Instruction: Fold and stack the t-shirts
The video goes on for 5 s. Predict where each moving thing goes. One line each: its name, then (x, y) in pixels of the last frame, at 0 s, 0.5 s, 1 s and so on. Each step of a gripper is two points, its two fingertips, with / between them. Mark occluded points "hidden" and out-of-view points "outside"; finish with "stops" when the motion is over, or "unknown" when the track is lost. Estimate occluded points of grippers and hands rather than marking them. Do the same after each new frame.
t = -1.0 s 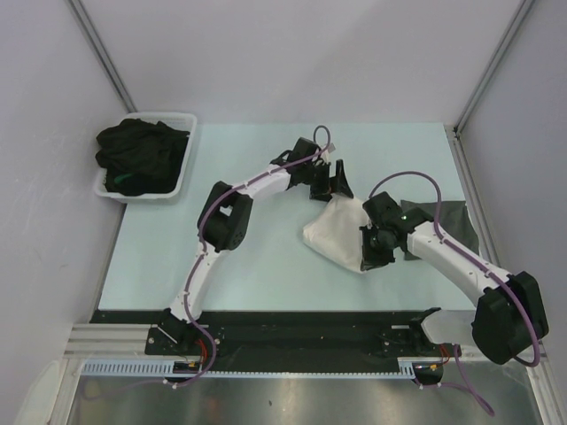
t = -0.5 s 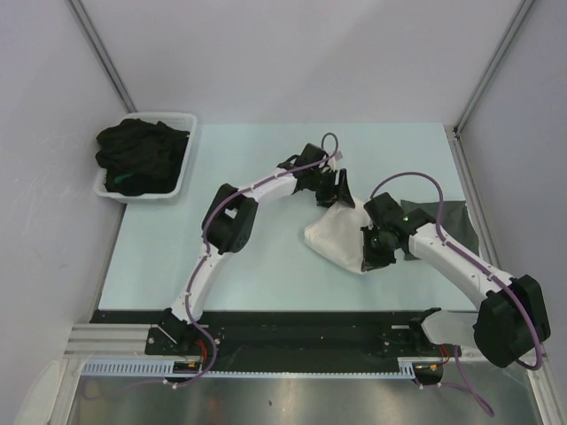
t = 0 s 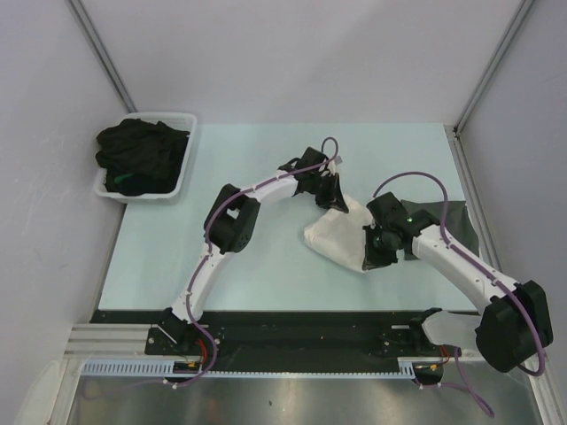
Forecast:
folded white t-shirt: (342, 233) (346, 217) (352, 201) (380, 184) (400, 194) (420, 205) (440, 216) (438, 221) stops
robot's left gripper: (347, 213)/(347, 213) (351, 203)/(351, 203) (347, 176)/(347, 176) (365, 161)/(365, 161) (405, 184)/(405, 184) (412, 192)/(412, 192) (416, 199)/(416, 199) (417, 203)/(417, 203) (411, 203)/(411, 203) (403, 200)/(408, 199) (393, 196)/(406, 191)
robot's right gripper: (365, 267)/(365, 267) (368, 264)/(368, 264) (378, 227)/(378, 227) (422, 209)/(422, 209) (463, 211)/(463, 211) (483, 219)/(483, 219) (490, 227)/(490, 227) (488, 240)/(488, 240) (481, 246)/(481, 246) (485, 240)/(488, 241) (493, 224)/(499, 227)

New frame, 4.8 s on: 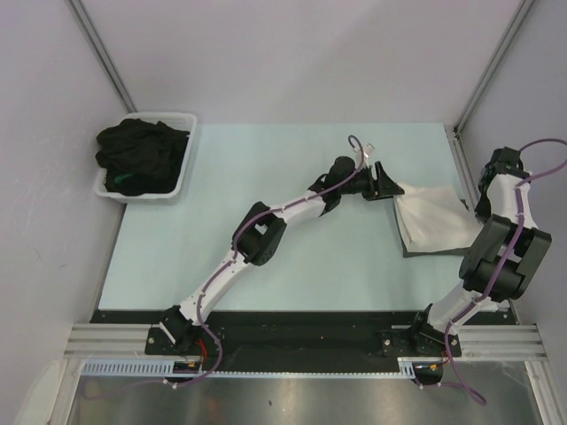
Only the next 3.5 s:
robot's left gripper: (395, 196)/(404, 193) (393, 195)/(406, 191) (378, 172)/(394, 170) (348, 138)/(367, 138) (342, 141)/(361, 142) (339, 140)/(359, 140) (277, 136)/(305, 135) (206, 146)/(239, 141)
robot's right gripper: (491, 227)/(496, 229) (490, 205)/(496, 208) (464, 196)/(470, 199) (445, 216)/(450, 219) (444, 217)/(449, 220) (429, 179)/(436, 182) (371, 124)/(403, 128) (328, 137)/(361, 129)

